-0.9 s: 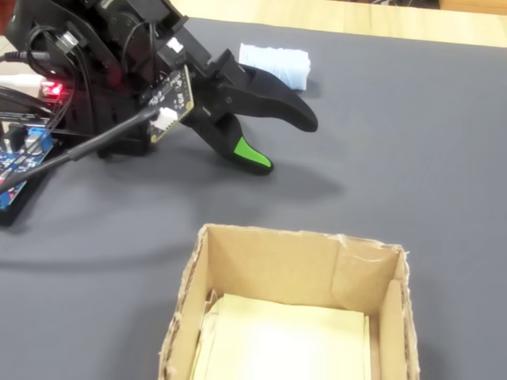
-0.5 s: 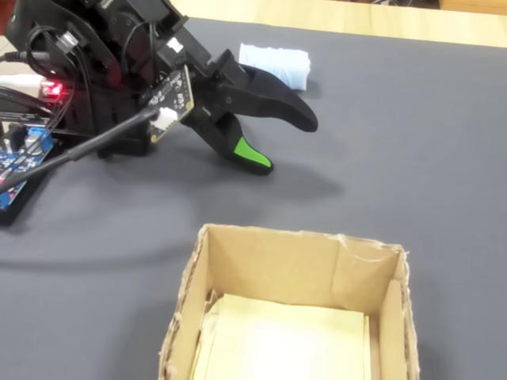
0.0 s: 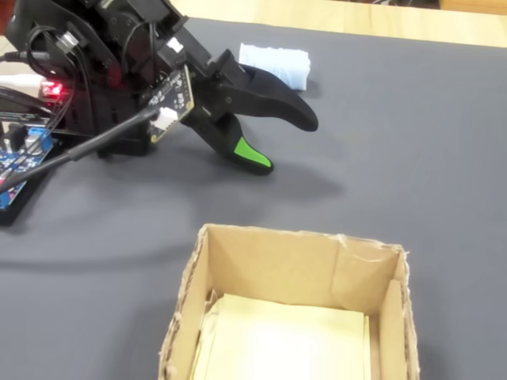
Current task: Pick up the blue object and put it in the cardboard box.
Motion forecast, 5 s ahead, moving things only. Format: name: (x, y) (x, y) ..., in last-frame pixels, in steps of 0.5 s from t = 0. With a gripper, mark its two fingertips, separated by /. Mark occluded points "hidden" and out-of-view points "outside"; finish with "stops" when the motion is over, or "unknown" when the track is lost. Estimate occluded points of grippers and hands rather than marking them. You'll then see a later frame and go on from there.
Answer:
light blue thread spool: (274, 67) (274, 67) (274, 67) (274, 67) (274, 67) (274, 67) (274, 67) (274, 67) (273, 70) (293, 67) (322, 55)
black gripper: (270, 169)/(315, 127) (270, 169)/(315, 127) (271, 169)/(316, 125) (284, 131)/(304, 120) (306, 68)/(282, 113) (299, 46)/(276, 82) (303, 44)/(272, 76) (283, 36)/(259, 67) (276, 57)/(256, 88) (299, 58)/(284, 87) (332, 44)/(314, 76)

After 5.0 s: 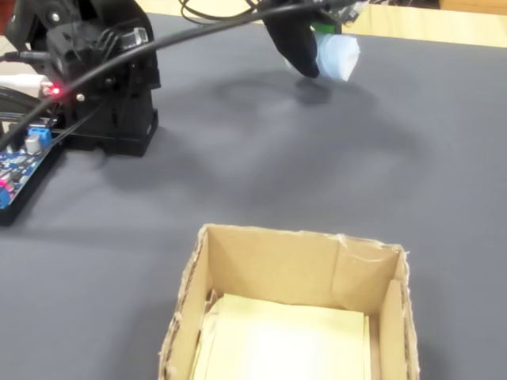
light blue thread spool: (322, 55) (349, 35) (376, 82) (280, 148) (293, 232) (313, 374) (311, 349) (311, 346) stops
black gripper: (332, 44)/(314, 76) (340, 63)/(370, 17) (360, 101)/(412, 63) (269, 165)/(302, 154) (278, 224)/(310, 217) (292, 243)/(320, 226) (323, 176)/(376, 132) (299, 167)/(346, 123) (278, 161)/(321, 116) (273, 164)/(318, 120) (273, 164)/(318, 120)

